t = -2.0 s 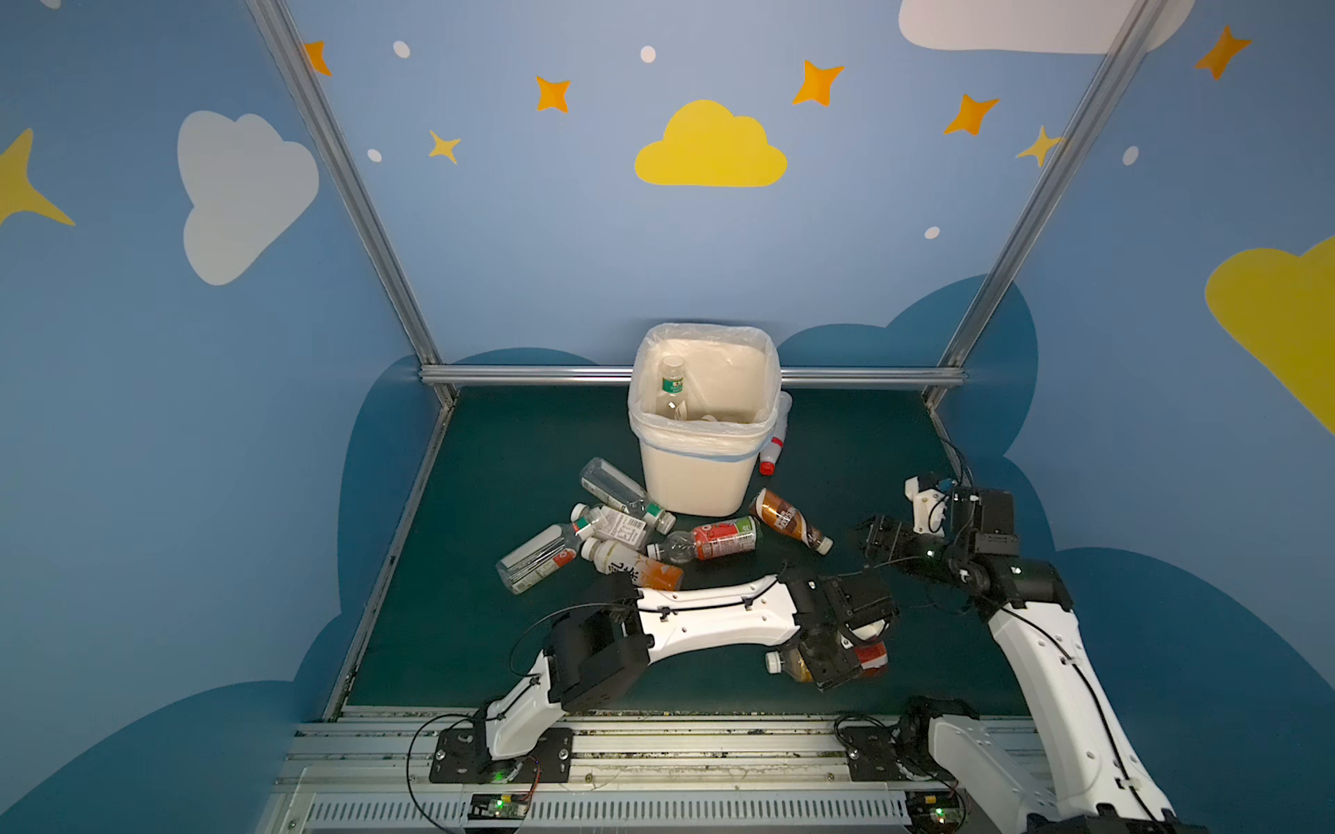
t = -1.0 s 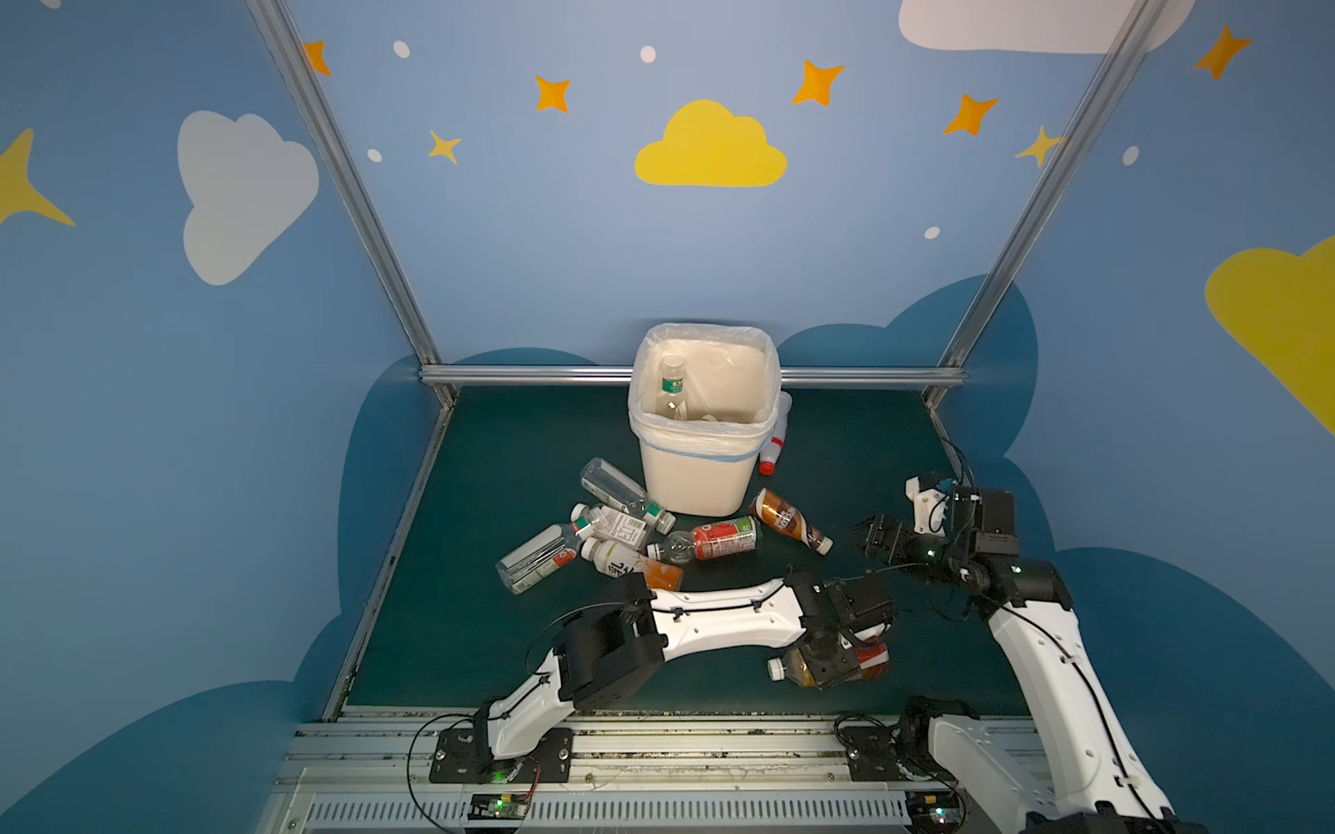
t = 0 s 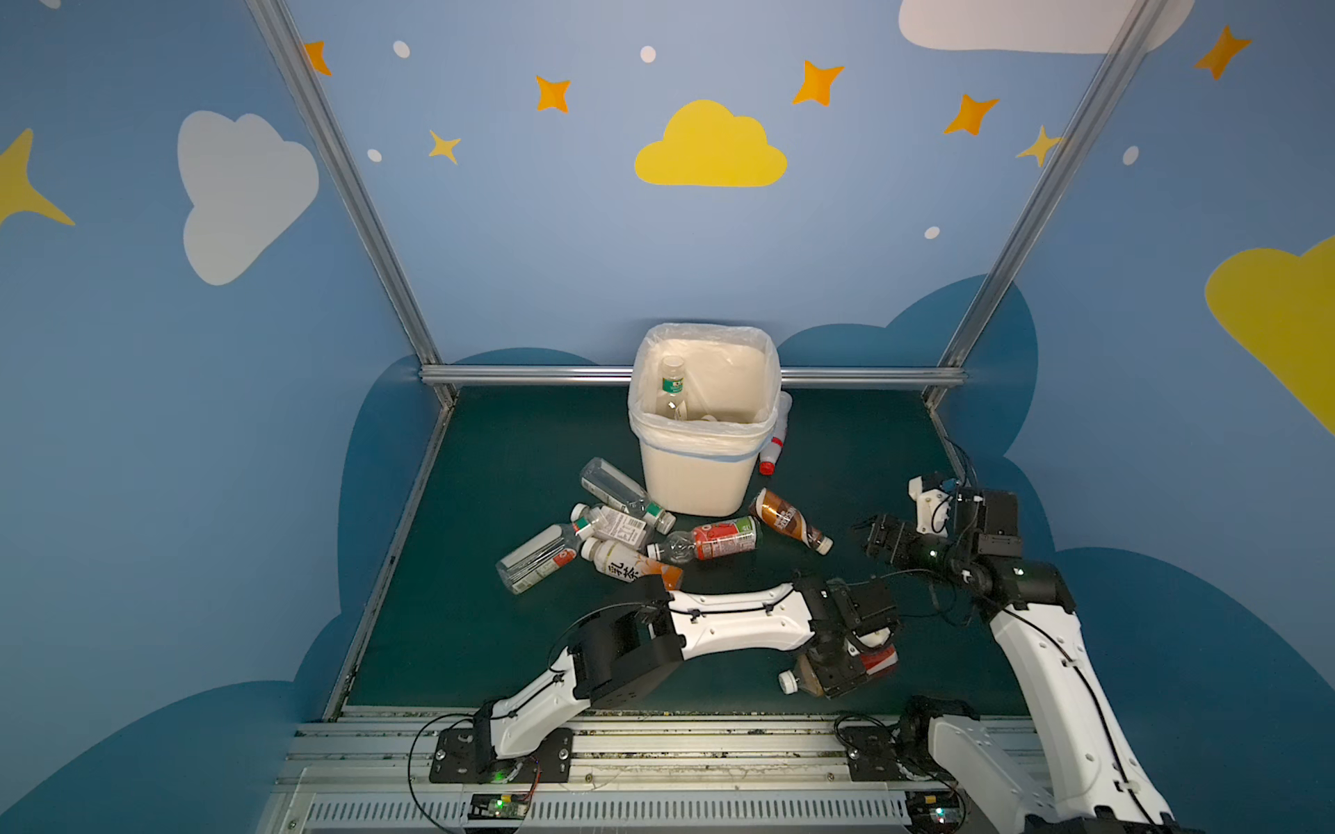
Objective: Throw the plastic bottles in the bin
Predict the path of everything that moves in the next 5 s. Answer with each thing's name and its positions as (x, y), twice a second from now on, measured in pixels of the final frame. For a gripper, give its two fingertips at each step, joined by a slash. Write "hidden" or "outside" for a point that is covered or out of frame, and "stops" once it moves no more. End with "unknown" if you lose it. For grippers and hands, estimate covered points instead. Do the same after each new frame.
yellow tea bottle with red label: (841, 667) (834, 667) (797, 617) (754, 441) (730, 382) (720, 400) (713, 411) stops
left gripper: (837, 694)/(826, 653) (828, 692)/(818, 653) (788, 644)/(774, 609) (766, 454)/(774, 414) (713, 431)/(725, 389) (640, 521)/(643, 477) (589, 579)/(584, 534) (577, 582)/(567, 538) stops
right gripper: (859, 559)/(859, 523) (859, 557)/(861, 521) (864, 550)/(870, 515) (862, 540)/(868, 505) (839, 548)/(843, 513) (802, 568)/(803, 535) (736, 587)/(729, 560) (659, 594)/(649, 567) (637, 586)/(645, 551) (635, 587)/(646, 552) (642, 593)/(657, 558)

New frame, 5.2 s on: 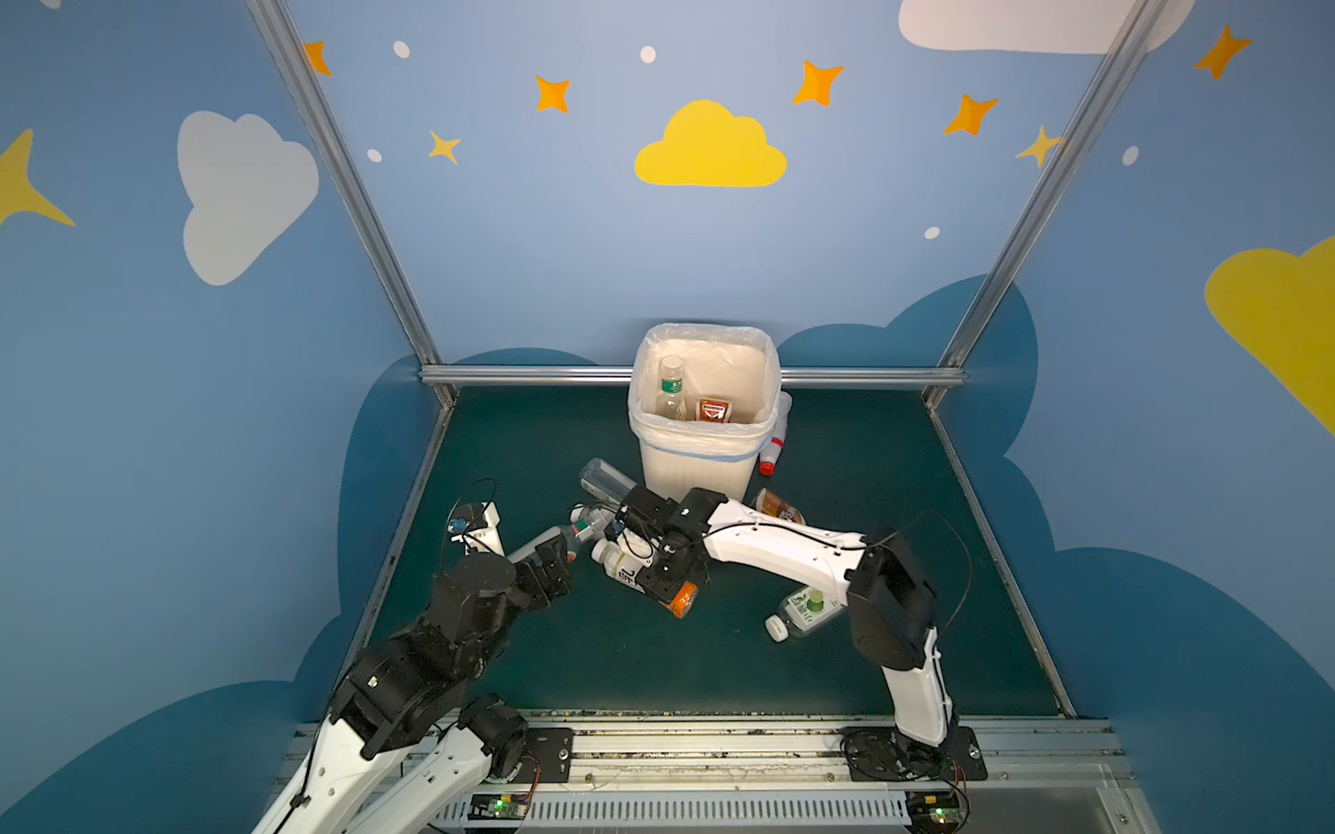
white and orange bottle: (647, 578) (651, 409) (709, 398) (732, 394) stops
bottle with green lime label: (811, 607) (811, 607) (811, 607) (811, 607) (811, 607) (811, 607) (809, 607) (807, 605) (801, 600) (804, 601) (807, 565)
left gripper: (572, 586)/(561, 538) (572, 573)/(567, 528) (578, 585)/(572, 541) (595, 592)/(590, 548) (619, 595)/(617, 552) (643, 598)/(643, 554) (653, 596)/(655, 553) (652, 596)/(654, 553) (647, 598)/(649, 553) stops
right gripper: (649, 596)/(665, 563) (659, 448)/(678, 415) (771, 454)/(775, 418) (816, 491)/(812, 457) (816, 549)/(810, 519) (816, 604)/(807, 579) (816, 620)/(799, 592) (827, 610)/(797, 586) (827, 596)/(787, 576) (828, 591)/(785, 578) (829, 557)/(786, 546)

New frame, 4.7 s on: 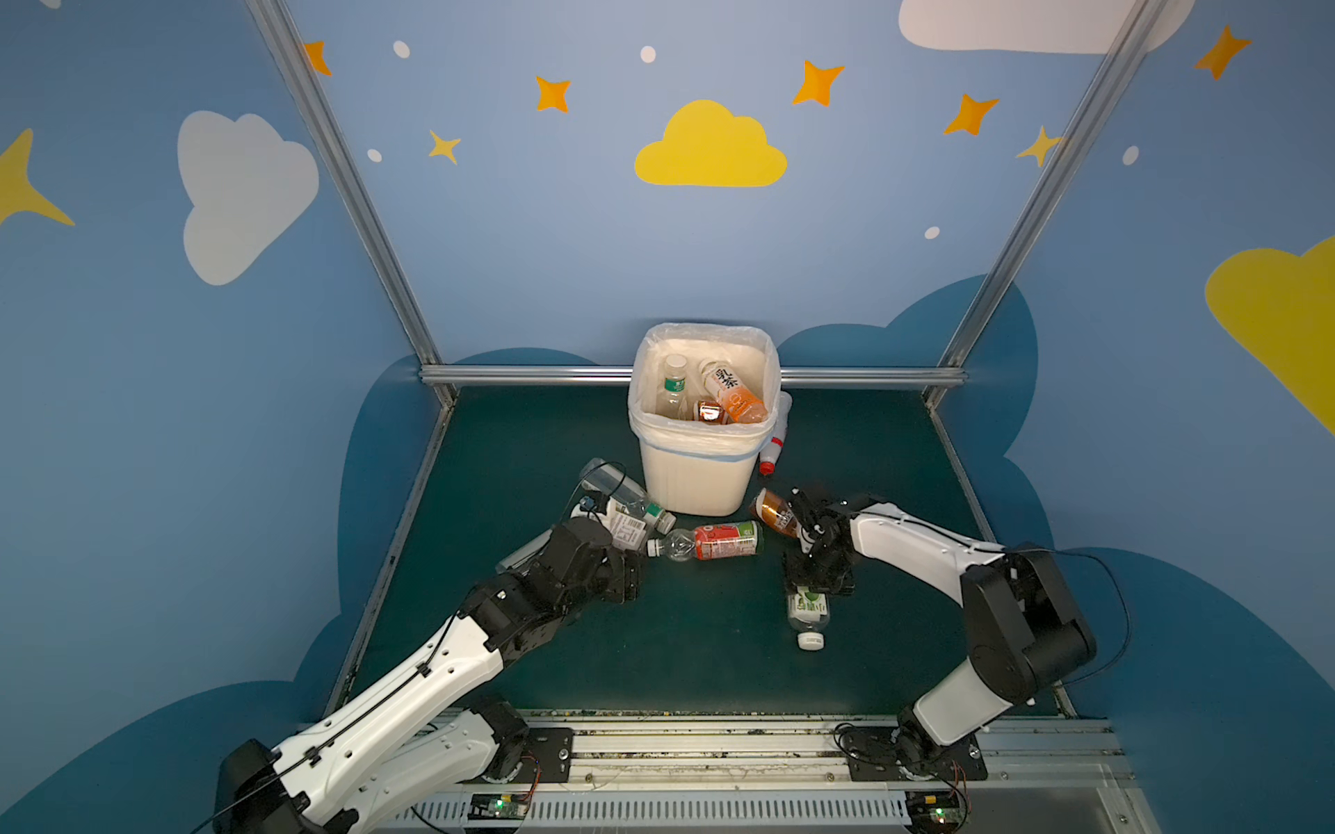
bottle with green lime label: (807, 603) (807, 532) (739, 399) hidden hidden hidden hidden hidden hidden hidden hidden
clear bottle with red label: (707, 542) (707, 542) (707, 542) (707, 542) (707, 542) (707, 542) (707, 542) (707, 542) (723, 552) (739, 563) (748, 569)
left gripper: (636, 600)/(636, 555) (638, 599)/(642, 551) (640, 589)/(644, 543) (635, 588)/(639, 542) (644, 593)/(655, 550) (686, 593)/(708, 557) (709, 578)/(736, 549) (715, 580)/(742, 550) (729, 583)/(749, 550) (744, 587)/(755, 549) (752, 589)/(756, 550)
right gripper: (830, 590)/(786, 582) (828, 528)/(786, 515) (746, 376)/(728, 342) (814, 437)/(807, 405) (812, 529)/(810, 498) (802, 557)/(804, 528) (807, 559)/(807, 530) (811, 559)/(811, 530) (818, 560)/(818, 530) (826, 561)/(826, 530) (832, 562)/(832, 531)

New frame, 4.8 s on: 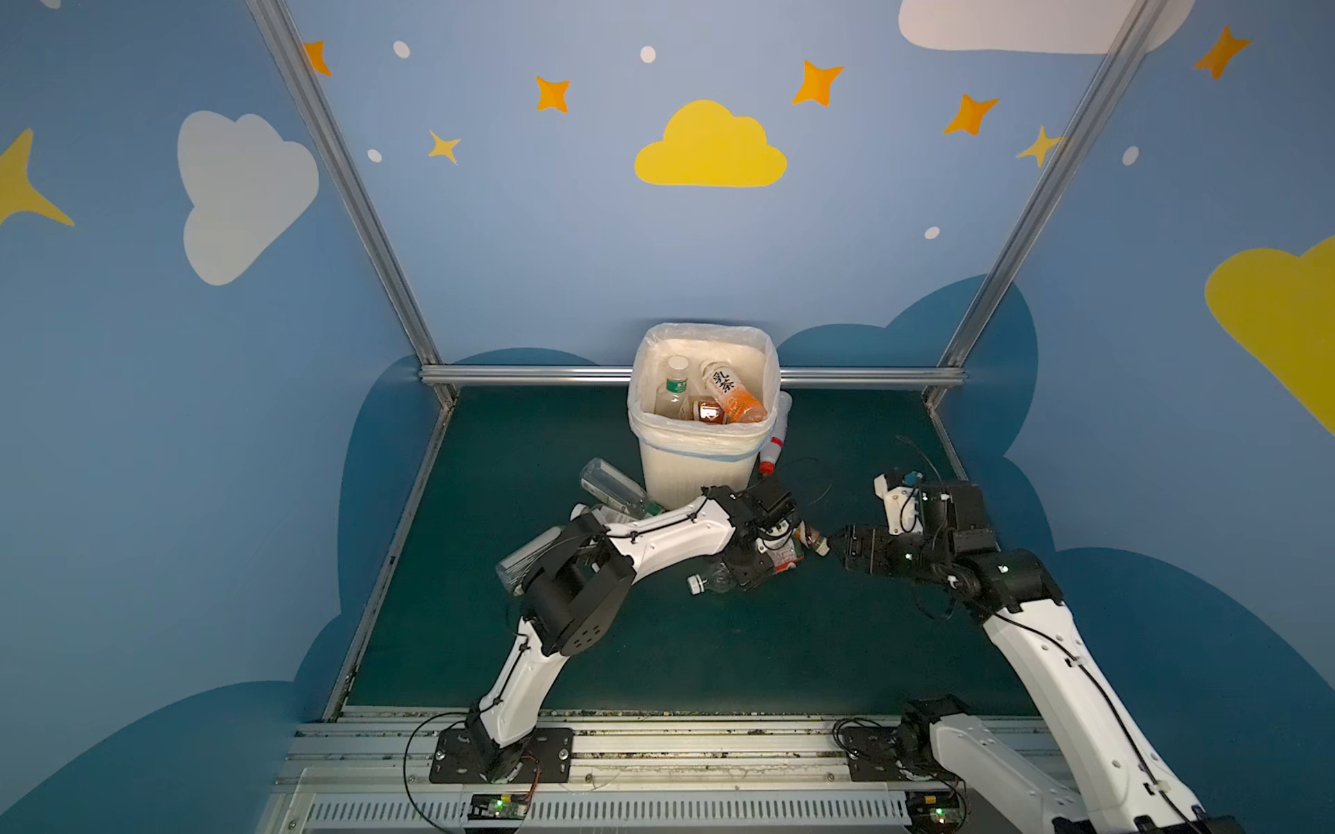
clear bottle with red label: (747, 567) (751, 571) (780, 525) (719, 411) (698, 377) stops
brown coffee bottle: (791, 521) (791, 521) (791, 521) (791, 521) (791, 521) (791, 521) (791, 521) (791, 522) (791, 523) (802, 523) (802, 405)
left gripper: (751, 588)/(757, 548) (755, 590)/(753, 553) (770, 557)/(768, 515) (742, 433)/(757, 392) (705, 430)/(721, 385) (660, 498)/(669, 451) (617, 567)/(618, 521) (609, 575)/(605, 526) stops
right gripper: (830, 561)/(830, 530) (837, 565)/(837, 534) (839, 563)/(839, 530) (837, 552)/(837, 519) (832, 546)/(832, 513) (817, 541)/(816, 509) (791, 530)/(787, 502) (776, 520)/(784, 493) (772, 525)/(796, 506) (785, 525)/(814, 510) (788, 427)/(813, 402)

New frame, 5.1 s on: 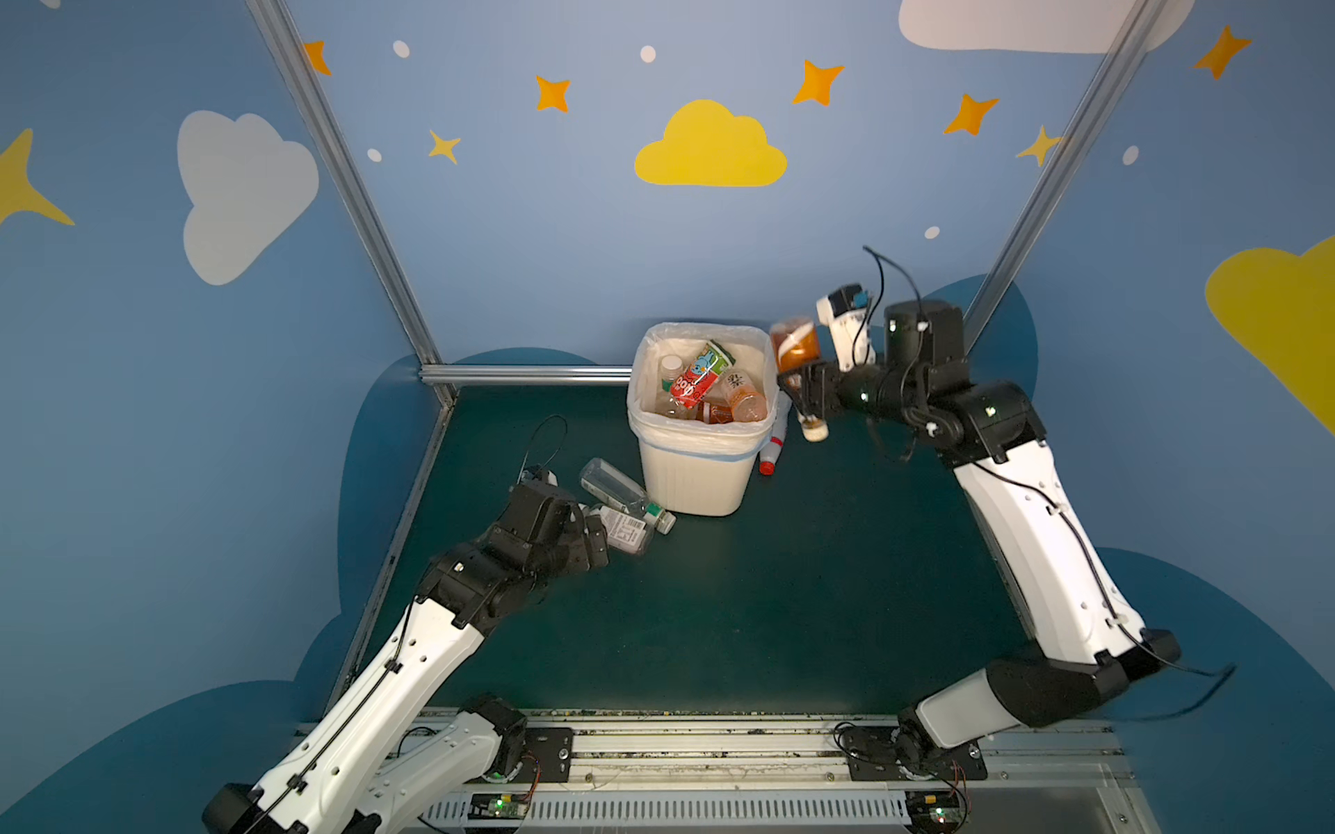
brown coffee bottle: (801, 375) (735, 396) (695, 409) stops
clear bottle with green neck band: hidden hidden hidden (542, 557) (542, 557) (544, 564) (550, 600) (546, 630) stops
left gripper: (607, 565)/(601, 517) (606, 564)/(599, 516) (598, 564)/(592, 518) (587, 566)/(581, 524) (581, 560)/(577, 518) (575, 555)/(574, 515) (571, 546)/(575, 515) (581, 538)/(585, 510) (582, 538)/(575, 499) (565, 549)/(550, 499) (549, 571)/(532, 519)
right gripper: (788, 402)/(811, 375) (815, 428)/(819, 397) (827, 477)/(822, 445) (816, 530)/(815, 501) (811, 534)/(810, 505) (808, 535)/(806, 505) (812, 538)/(810, 509) (804, 546)/(800, 517) (737, 603)/(721, 576) (629, 646)/(607, 618) (555, 646)/(536, 611)

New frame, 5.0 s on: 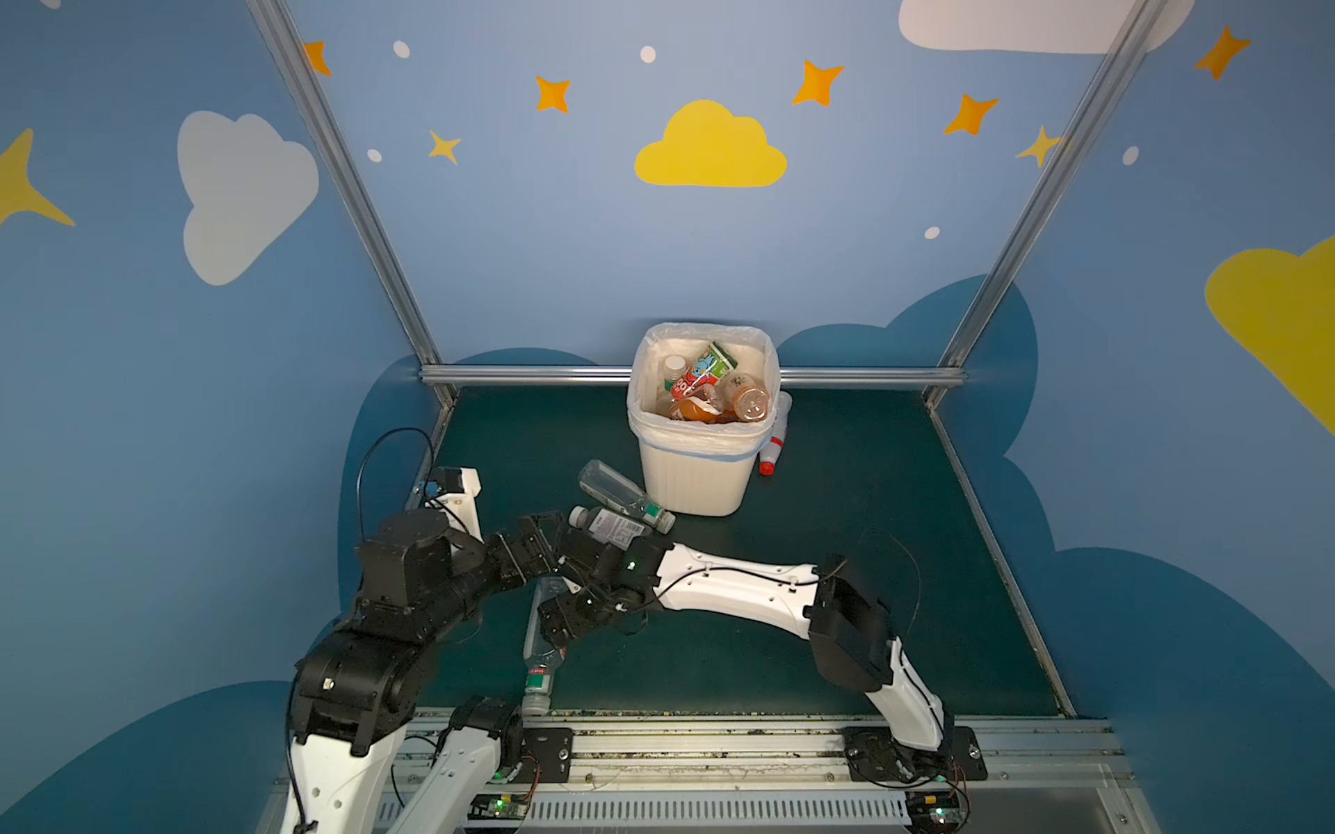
clear bottle with green neck band: (544, 640) (545, 641) (556, 639) (601, 624) (636, 611) (636, 611) (637, 613) (638, 614) (632, 570) (658, 459) (713, 388)
left gripper: (549, 571)/(532, 519) (547, 576)/(530, 524) (549, 580)/(534, 528) (560, 578)/(544, 528) (572, 570)/(560, 522) (575, 564)/(565, 516) (565, 574)/(552, 525) (558, 582)/(542, 532) (558, 576)/(541, 527) (559, 565)/(543, 517) (561, 561)/(547, 513)
right gripper: (555, 646)/(536, 611) (560, 638)/(524, 625) (574, 633)/(534, 632) (617, 620)/(579, 631) (649, 598)/(617, 612) (649, 552)/(623, 534) (654, 581)/(624, 582) (656, 605)/(625, 623) (650, 565)/(623, 583) (668, 452)/(645, 447) (707, 369)/(690, 334)

